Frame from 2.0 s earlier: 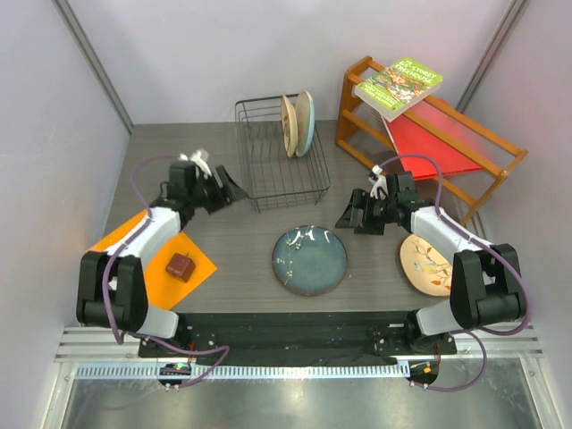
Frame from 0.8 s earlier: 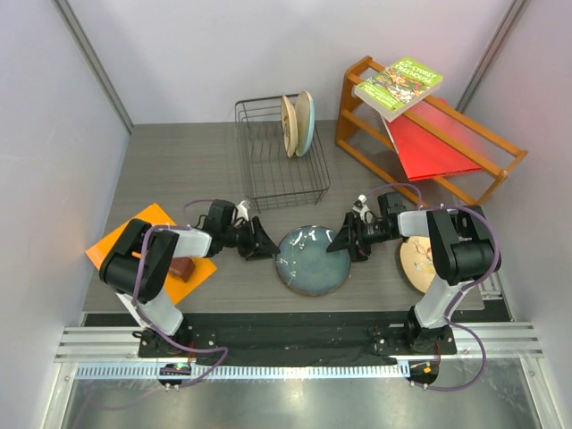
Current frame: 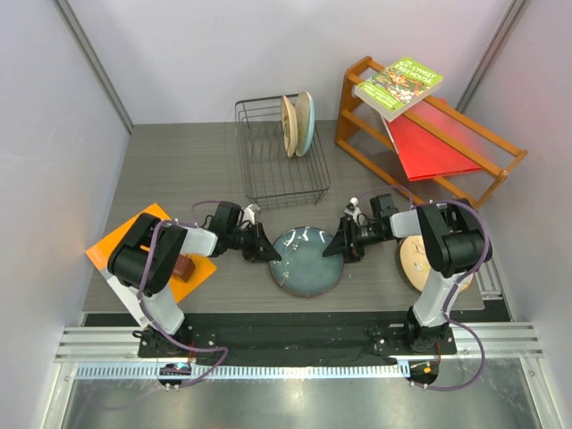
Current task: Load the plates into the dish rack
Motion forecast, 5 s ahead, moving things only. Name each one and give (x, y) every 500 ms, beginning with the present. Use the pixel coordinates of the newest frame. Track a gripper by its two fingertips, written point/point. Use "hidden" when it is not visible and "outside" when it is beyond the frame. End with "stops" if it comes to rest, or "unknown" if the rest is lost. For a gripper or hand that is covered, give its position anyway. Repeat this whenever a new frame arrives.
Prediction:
dark teal plate: (307, 261) (304, 258) (319, 248) (290, 156) hidden hidden hidden hidden hidden hidden hidden
robot's left gripper: (280, 259)/(281, 258) (278, 257)/(281, 256) (232, 200)/(246, 199) (201, 197)/(222, 192) (193, 207)/(216, 202) (193, 210)/(216, 204) (194, 211)/(217, 206) (192, 211)/(214, 205) (192, 212)/(215, 206) (193, 213)/(215, 206) (193, 208)/(215, 202)
robot's right gripper: (323, 255)/(328, 262) (319, 260)/(320, 261) (335, 243)/(336, 243) (306, 154)/(309, 153) (284, 117)/(287, 116) (279, 117)/(282, 116) (279, 119)/(282, 119) (278, 125)/(280, 124) (279, 126)/(282, 125) (276, 125)/(289, 123) (274, 123)/(294, 118)

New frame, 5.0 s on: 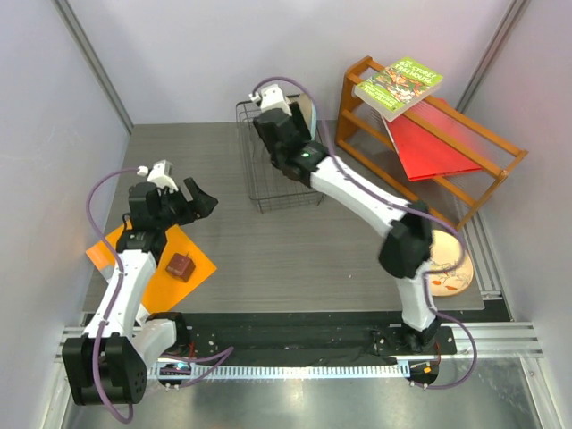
cream plate with bird pattern: (436, 263) (436, 263) (436, 263) (436, 263) (436, 263) (436, 263) (436, 264) (410, 266) (342, 264) (309, 261) (303, 261)
robot's left gripper: (194, 206)/(216, 199) (245, 216)/(260, 217) (269, 235)/(284, 237) (334, 243)/(351, 251) (383, 257)/(398, 257) (399, 260)/(407, 259) (407, 255)/(408, 255) (382, 257)/(383, 257) (314, 256)/(314, 256) (269, 253)/(275, 251) (264, 264)/(274, 262)
robot's right gripper: (279, 132)/(300, 124) (385, 223)/(403, 211) (400, 257)/(417, 243) (398, 190)/(427, 183) (409, 160)/(441, 159) (407, 172)/(439, 172) (407, 174)/(438, 174) (408, 173)/(438, 173) (361, 210)/(382, 205) (339, 245)/(354, 242) (328, 254)/(342, 255)

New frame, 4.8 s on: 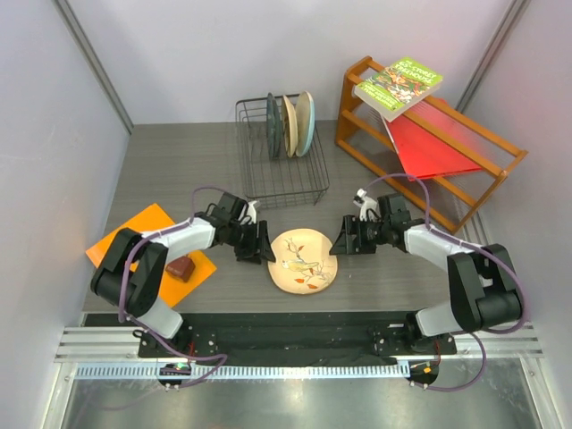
cream plate with bird pattern: (303, 261) (304, 262) (305, 264) (305, 266) (309, 247) (275, 189) (265, 133) (255, 118) hidden (254, 122) hidden
robot's left gripper: (262, 262)/(275, 259) (276, 263)/(277, 262) (276, 263)/(276, 263) (276, 264)/(276, 263) (253, 239)/(270, 240) (190, 193)/(221, 192) (181, 207)/(212, 203) (184, 216)/(214, 211) (186, 220)/(216, 215) stops
robot's right gripper: (330, 252)/(345, 252) (317, 252)/(329, 254) (310, 249)/(316, 251) (316, 259)/(319, 259) (322, 248)/(325, 247) (284, 182)/(287, 179) (275, 124)/(279, 123) (264, 108)/(269, 107) (266, 114)/(270, 114) (257, 120)/(262, 119) (247, 115)/(259, 113)

